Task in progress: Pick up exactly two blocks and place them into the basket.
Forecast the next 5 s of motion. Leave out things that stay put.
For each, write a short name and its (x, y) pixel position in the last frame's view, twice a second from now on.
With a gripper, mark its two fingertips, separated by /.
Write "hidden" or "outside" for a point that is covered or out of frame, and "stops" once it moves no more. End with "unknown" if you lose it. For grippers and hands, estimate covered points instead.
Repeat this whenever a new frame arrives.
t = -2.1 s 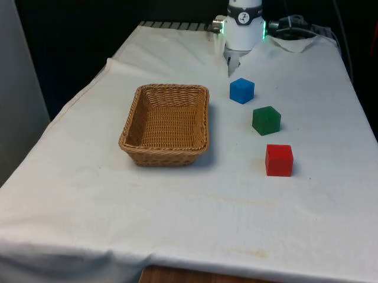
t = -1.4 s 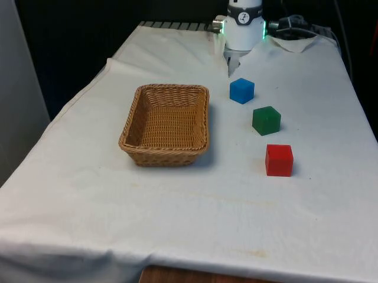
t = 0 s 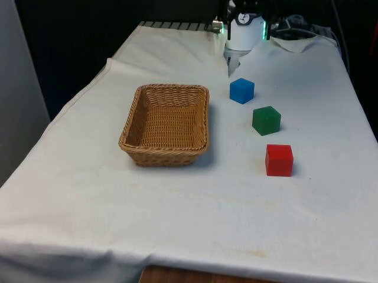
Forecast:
blue block: (242, 91) (242, 91) (242, 91) (242, 91) (242, 91) (240, 91) (244, 82) (240, 73) (229, 69) (218, 64) (201, 72)
robot gripper: (229, 40)/(268, 40) (227, 53)/(264, 54) (225, 67)/(260, 68) (224, 81)/(257, 83) (224, 90)/(256, 92) (227, 92)/(253, 94) (231, 83)/(258, 84) (226, 74)/(254, 75) (214, 70)/(244, 72) (203, 65)/(234, 68) (186, 73)/(216, 76)

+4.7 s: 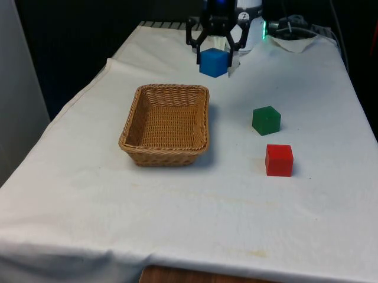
blue block: (214, 62) (192, 79) (175, 94) (175, 107) (174, 109) stops
robot gripper: (198, 64)/(230, 66) (177, 80)/(207, 82) (159, 93)/(190, 96) (155, 92)/(192, 96) (161, 84)/(199, 87) (168, 78)/(207, 80) (176, 73)/(216, 77) (185, 68)/(225, 73) (194, 65)/(235, 71) (206, 66)/(247, 71) (218, 71)/(259, 74)

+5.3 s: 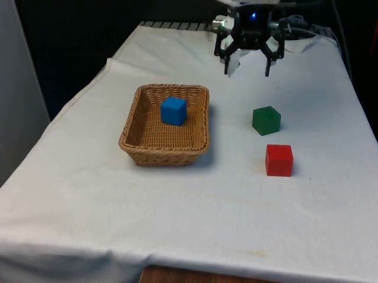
green block: (266, 120) (266, 120) (266, 120) (266, 120) (266, 120) (267, 121) (268, 120) (270, 114) (264, 103) (243, 100) (223, 101)
robot gripper: (226, 74)/(266, 76) (239, 88)/(280, 88) (252, 102)/(293, 101) (255, 111)/(295, 109) (251, 117)/(290, 114) (250, 123)/(283, 120) (255, 126)/(279, 122) (257, 119)/(281, 116) (251, 110)/(277, 106) (230, 107)/(257, 104) (210, 107)/(236, 106)

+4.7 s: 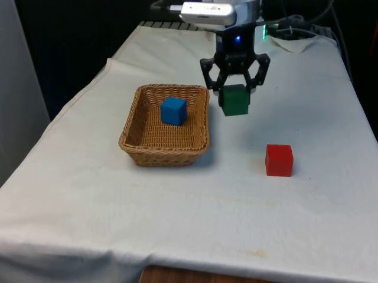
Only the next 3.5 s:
green block: (234, 100) (216, 103) (197, 108) (178, 116) (165, 128) (164, 132) stops
robot gripper: (221, 106)/(248, 104) (202, 108)/(229, 107) (183, 112)/(210, 114) (165, 119)/(191, 122) (152, 129)/(179, 133) (147, 130)/(181, 134) (146, 121)/(186, 124) (148, 110)/(188, 113)

